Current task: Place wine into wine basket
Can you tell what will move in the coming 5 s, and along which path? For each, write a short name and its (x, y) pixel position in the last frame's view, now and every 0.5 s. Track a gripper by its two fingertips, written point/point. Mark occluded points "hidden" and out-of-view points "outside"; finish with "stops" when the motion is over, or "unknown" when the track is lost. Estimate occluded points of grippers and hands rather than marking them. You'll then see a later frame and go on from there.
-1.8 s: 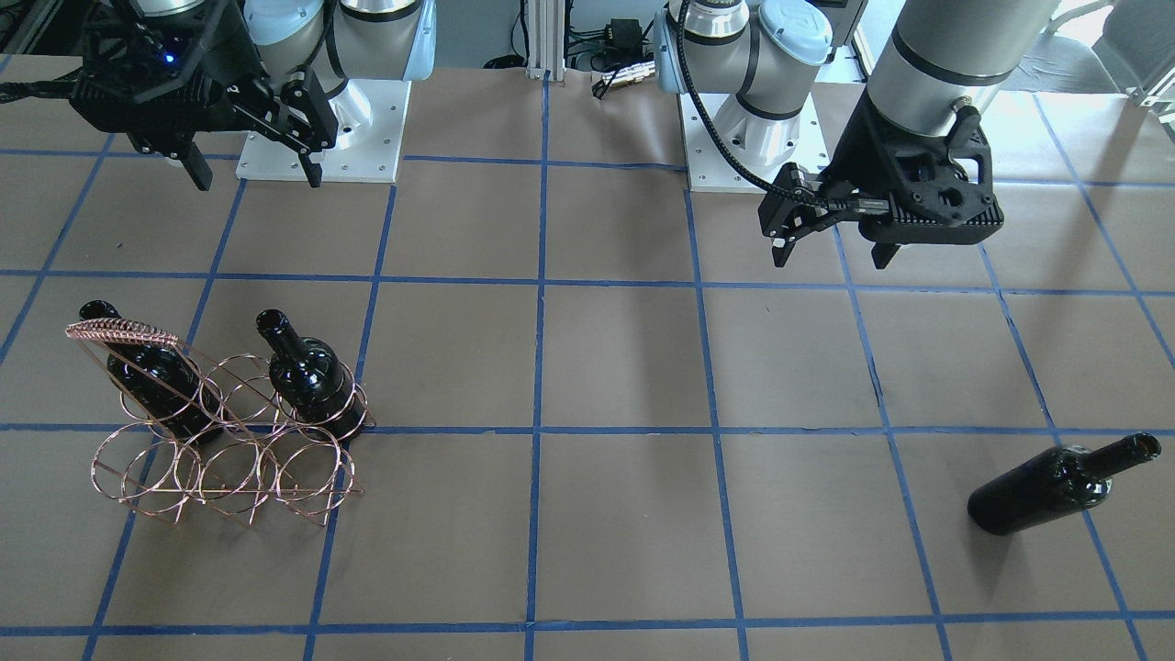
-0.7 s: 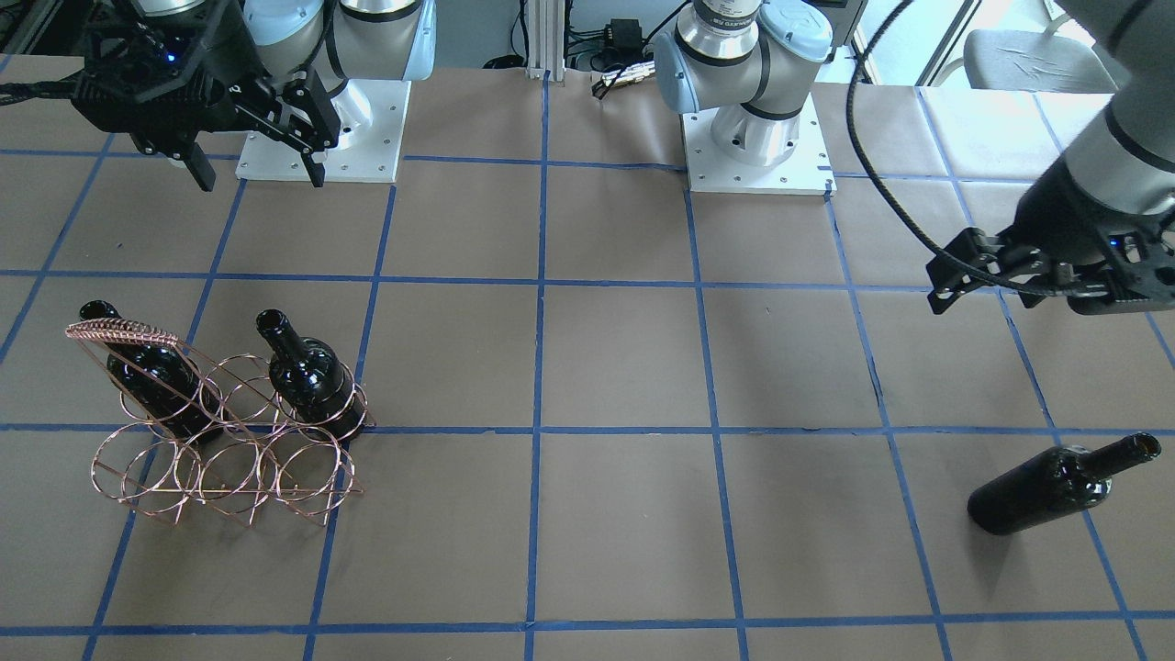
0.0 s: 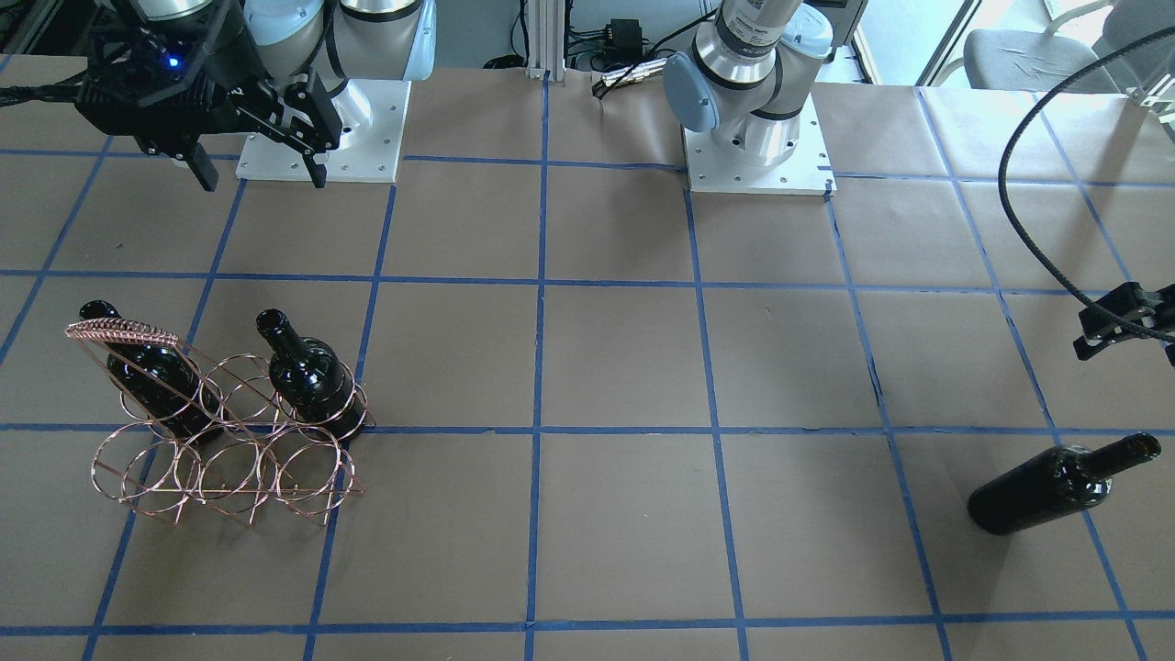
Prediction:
dark wine bottle: (1052, 487) (1052, 487) (1052, 487) (1052, 487) (1052, 487) (1024, 467) (961, 428) (836, 374) (712, 320) (633, 286) (628, 285)
robot's left gripper: (1161, 357)/(1077, 351) outside/(1101, 415) (1168, 442)/(1086, 431) (1147, 451)/(1075, 441) (1135, 459)/(1086, 451) (1123, 455)/(1094, 450) (1026, 395)/(997, 390) (852, 319)/(824, 319) (690, 257)/(664, 259) (653, 238)/(628, 239) (650, 237)/(624, 237)

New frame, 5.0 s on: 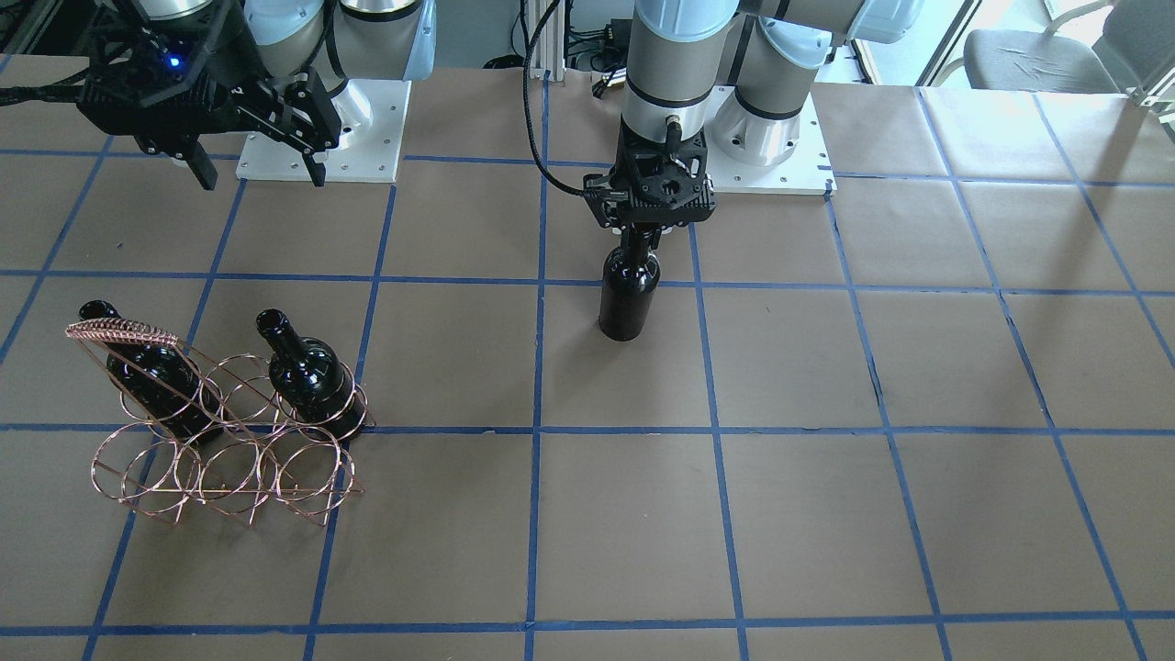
robot's left gripper: (650, 237)/(624, 237) (648, 242)/(622, 242) (656, 243)/(614, 244) (734, 224)/(656, 234) (806, 185)/(722, 197) (809, 164)/(725, 175) (823, 161)/(738, 173) (890, 156)/(803, 166) (906, 152)/(818, 163) stops
robot's right gripper: (318, 183)/(217, 186) (319, 183)/(218, 185) (320, 181)/(219, 183) (330, 177)/(231, 179) (447, 172)/(356, 167) (598, 186)/(516, 180) (658, 205)/(581, 200) (664, 215)/(588, 210) (674, 239)/(599, 234) (666, 250)/(619, 246) (658, 246)/(612, 241)

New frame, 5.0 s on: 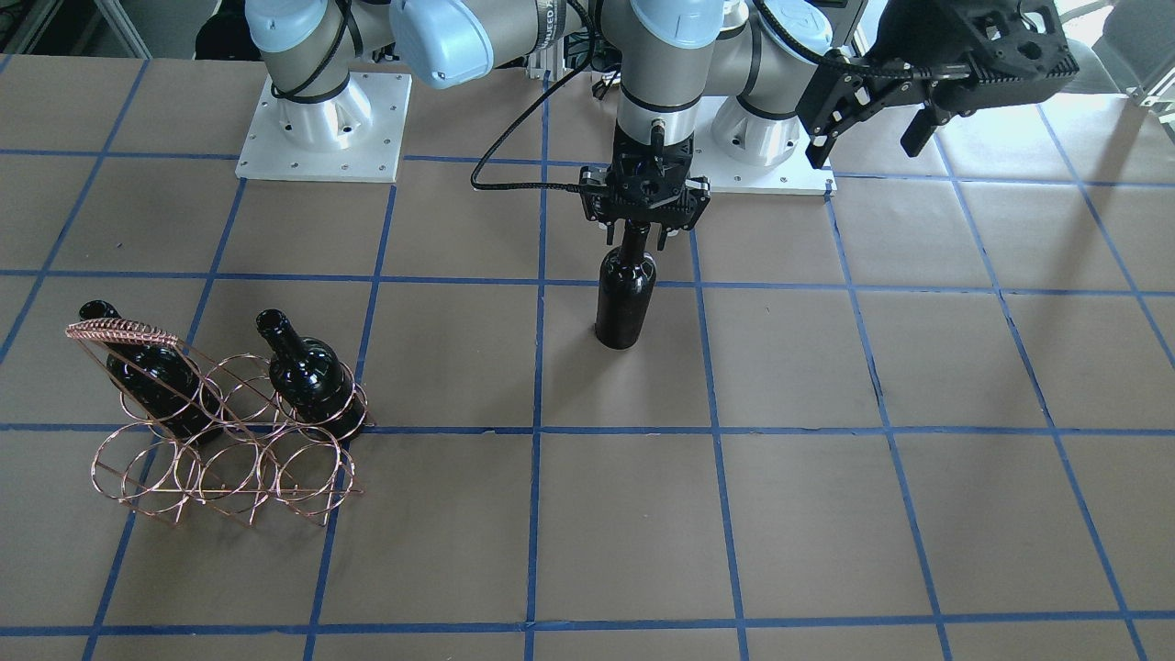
dark wine bottle: (624, 290) (624, 290) (625, 290) (619, 286) (587, 276) (496, 258) (357, 233) (223, 211) (210, 258) (197, 304) (193, 329)
robot's left gripper: (906, 149)/(818, 160) (905, 149)/(818, 160) (906, 149)/(818, 160) (905, 149)/(818, 160) (905, 149)/(818, 160) (884, 152)/(800, 164) (804, 158)/(722, 172) (828, 218)/(736, 212) stops
robot's right gripper: (658, 246)/(612, 241) (657, 246)/(615, 242) (658, 246)/(617, 242) (648, 246)/(623, 244) (633, 239)/(606, 235) (508, 184)/(478, 180) (338, 135)/(305, 133) (202, 147)/(166, 147) (157, 200)/(121, 200) (152, 248)/(116, 249) (141, 273)/(105, 275)

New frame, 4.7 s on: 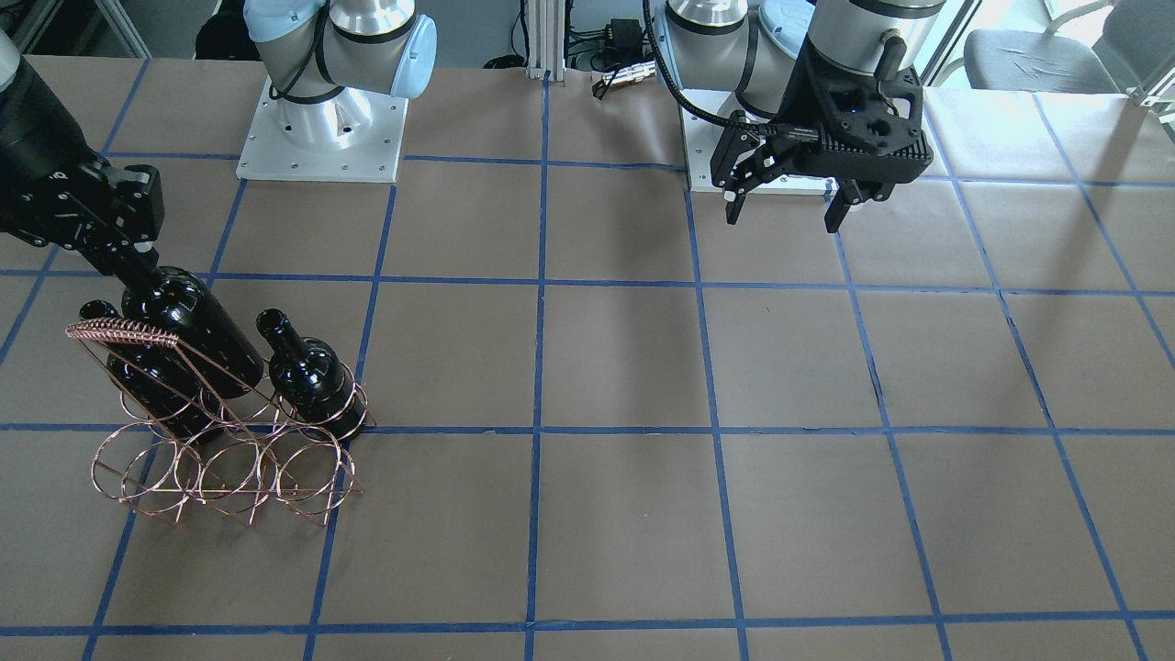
dark wine bottle: (191, 325) (194, 333) (198, 341) (202, 348) (212, 355) (222, 363) (230, 372) stops
robot's right gripper: (148, 264)/(112, 266) (141, 276)/(105, 278) (148, 285)/(113, 287) (151, 296)/(116, 298) (162, 303)/(128, 305) (189, 325)/(158, 325) (199, 336)/(169, 335) (206, 338)/(177, 337) (219, 333)/(151, 327) (242, 267)/(159, 262) (290, 213)/(195, 207)

